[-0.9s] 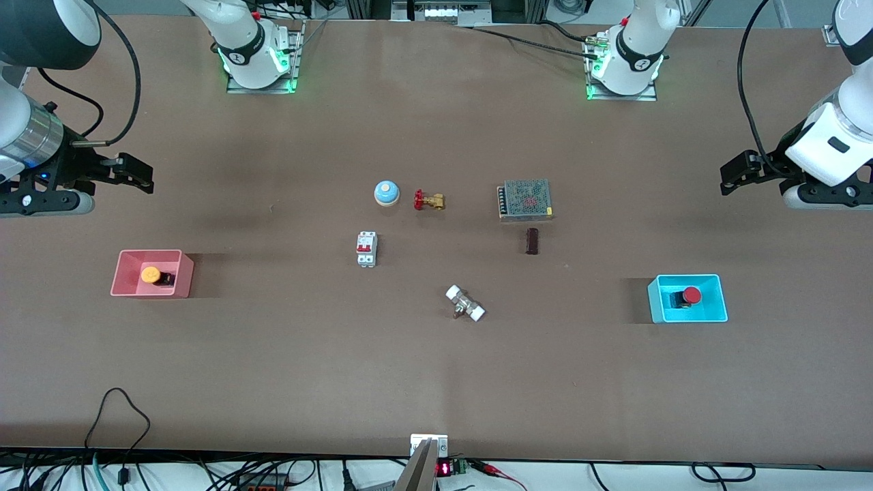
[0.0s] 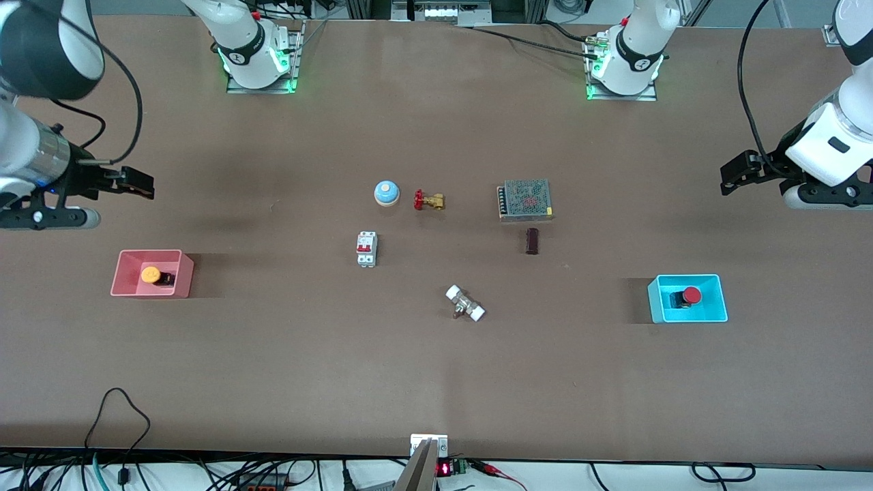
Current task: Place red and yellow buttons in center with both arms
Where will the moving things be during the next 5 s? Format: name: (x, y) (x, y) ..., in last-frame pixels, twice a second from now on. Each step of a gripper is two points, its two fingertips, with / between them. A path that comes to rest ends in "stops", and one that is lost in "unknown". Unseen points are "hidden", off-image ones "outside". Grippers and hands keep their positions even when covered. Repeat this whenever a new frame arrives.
yellow push button: (157, 276) (157, 276) (157, 276) (157, 276) (157, 276) (157, 276) (157, 276) (155, 276) (150, 274) (153, 259) (234, 250)
robot's left gripper: (723, 191)/(778, 192) (712, 198)/(764, 199) (624, 247)/(669, 248) (642, 291)/(689, 290) (683, 310)/(727, 308) (672, 305)/(710, 306) (668, 297)/(697, 297) (685, 302)/(700, 302) (645, 286)/(661, 288) (528, 273)/(542, 274) (518, 277)/(531, 277)
robot's right gripper: (97, 194)/(148, 194) (91, 231)/(138, 234) (101, 265)/(143, 269) (122, 274)/(161, 277) (120, 276)/(160, 277) (125, 279)/(164, 278) (128, 278)/(167, 277) (139, 278)/(165, 277) (146, 278)/(161, 277) (136, 255)/(153, 254) (226, 251)/(242, 251)

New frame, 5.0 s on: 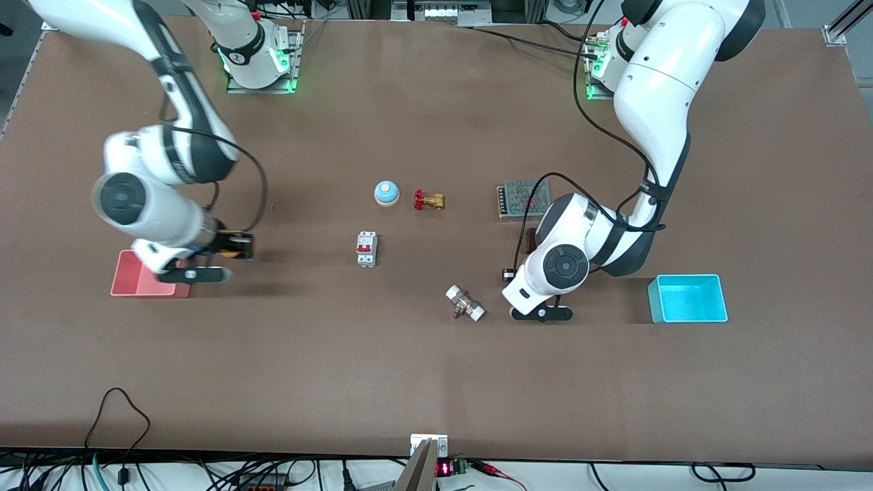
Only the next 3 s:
yellow push button: (237, 250) (267, 258) stops
robot's left gripper: (518, 277)/(531, 277) (510, 280)/(543, 280) (555, 298)/(599, 299) (672, 261)/(727, 266) (688, 229)/(742, 231) (691, 187)/(745, 188) (692, 188)/(745, 189)
robot's right gripper: (231, 251)/(246, 251) (256, 260)/(271, 259) (259, 260)/(274, 259) (251, 262)/(281, 259) (214, 266)/(253, 268) (104, 218)/(151, 225) (97, 186)/(148, 192)

